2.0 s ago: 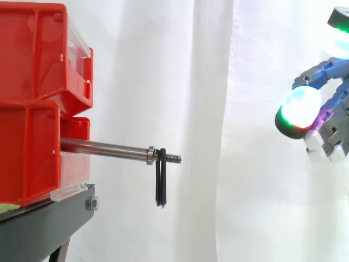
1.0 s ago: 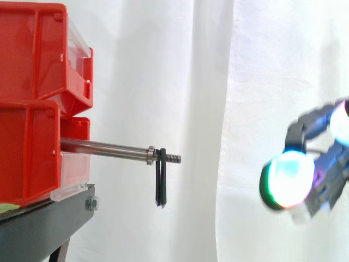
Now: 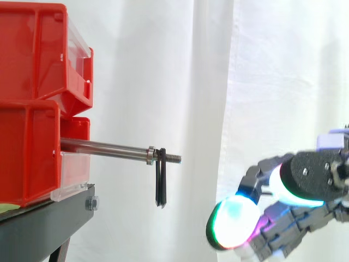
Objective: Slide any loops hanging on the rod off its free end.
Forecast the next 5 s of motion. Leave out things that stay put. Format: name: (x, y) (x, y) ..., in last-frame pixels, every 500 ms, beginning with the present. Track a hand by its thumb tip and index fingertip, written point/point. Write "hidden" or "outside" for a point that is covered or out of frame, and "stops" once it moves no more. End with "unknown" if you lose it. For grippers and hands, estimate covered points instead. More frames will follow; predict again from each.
black triangular loop: (159, 178) (159, 178) (159, 178) (159, 178) (159, 178) (159, 178) (159, 177) (157, 173) (156, 169) stops
five-fingered robot hand: (280, 187)/(236, 223) (247, 221)/(206, 251) (221, 246)/(178, 261) (199, 242)/(151, 254) (190, 207)/(141, 224) (186, 204)/(137, 219) (179, 197)/(132, 210) (177, 198)/(137, 208) (176, 199)/(142, 206) (174, 199)/(148, 209) (173, 196)/(151, 208)

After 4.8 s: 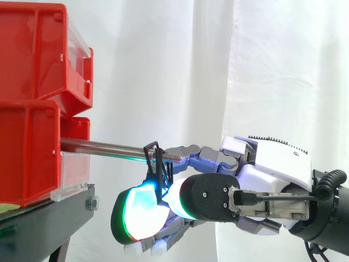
black square loop: (164, 177) (164, 177) (166, 178) (167, 180) (170, 179) (183, 167) (202, 156) (215, 154) (227, 158) (239, 164) (250, 167)
black triangular loop: (156, 168) (156, 169) (159, 170) (161, 172) (165, 172) (181, 161) (201, 151) (214, 150) (226, 153) (237, 159) (248, 162)
black round loop: (159, 174) (160, 173) (160, 173) (161, 174) (162, 173) (168, 165) (193, 157) (215, 155) (227, 159) (239, 164) (250, 166)
five-fingered robot hand: (173, 199)/(151, 211) (172, 192)/(152, 205) (171, 195)/(156, 207) (172, 198)/(160, 210) (177, 195)/(165, 208) (192, 178)/(180, 194) (212, 165)/(201, 183) (227, 162)/(216, 180) (239, 165)/(228, 183) (253, 172)/(240, 189) (265, 174)/(250, 192)

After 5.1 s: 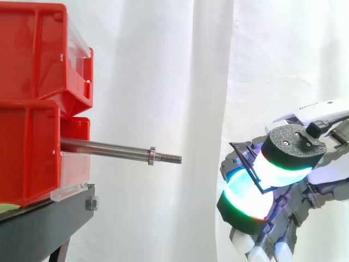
black square loop: (252, 167) (254, 165) (257, 161) (261, 157) (261, 161) (262, 163) (261, 161) (261, 159) (261, 160) (260, 160) (261, 150)
black triangular loop: (250, 162) (251, 161) (254, 157) (257, 154) (257, 158) (257, 161) (257, 158) (257, 156) (258, 156) (257, 158) (263, 148)
black round loop: (252, 166) (255, 164) (258, 160) (262, 156) (262, 160) (262, 162) (261, 159) (262, 158) (262, 159) (261, 159) (263, 148)
five-fingered robot hand: (267, 175)/(252, 192) (270, 162)/(260, 185) (276, 153)/(267, 178) (283, 150)/(269, 175) (288, 150)/(270, 175) (292, 151)/(271, 175) (294, 158)/(271, 174) (294, 160)/(271, 176) (293, 161)/(271, 177) (289, 157)/(272, 173) (275, 137)/(276, 164)

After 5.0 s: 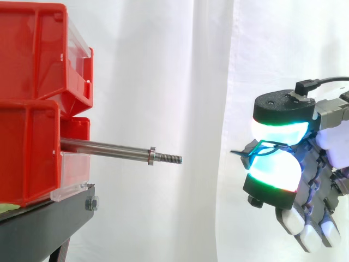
black square loop: (261, 150) (267, 142) (287, 148) (286, 155) (285, 162) (283, 166) (284, 169) (281, 174) hidden hidden hidden
black triangular loop: (263, 148) (268, 141) (281, 139) (278, 143) (274, 147) (269, 152) (270, 153) (269, 151) (273, 153) hidden hidden
black round loop: (263, 148) (284, 154) (285, 145) (282, 150) (279, 154) (276, 158) (278, 159) (278, 162) (283, 163) (286, 165) (296, 167)
five-fingered robot hand: (275, 137)/(276, 164) (293, 139)/(279, 160) (305, 147)/(280, 160) (307, 147)/(279, 160) (309, 147)/(279, 159) (296, 138)/(277, 161) (288, 133)/(277, 162) (292, 141)/(277, 163) (299, 145)/(277, 163) (295, 145)/(278, 162) (299, 146)/(284, 163)

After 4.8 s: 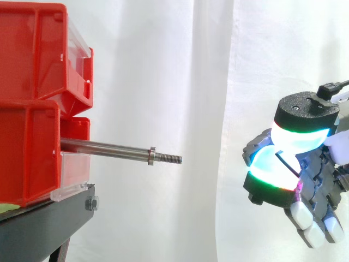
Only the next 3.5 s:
black round loop: (288, 165) (307, 170) (326, 175) (332, 201) (299, 164) (292, 154) stops
five-fingered robot hand: (293, 145)/(278, 162) (307, 148)/(293, 165) (322, 152)/(308, 169) (329, 177)/(312, 193) (306, 144)/(284, 159) (300, 135)/(278, 151) stops

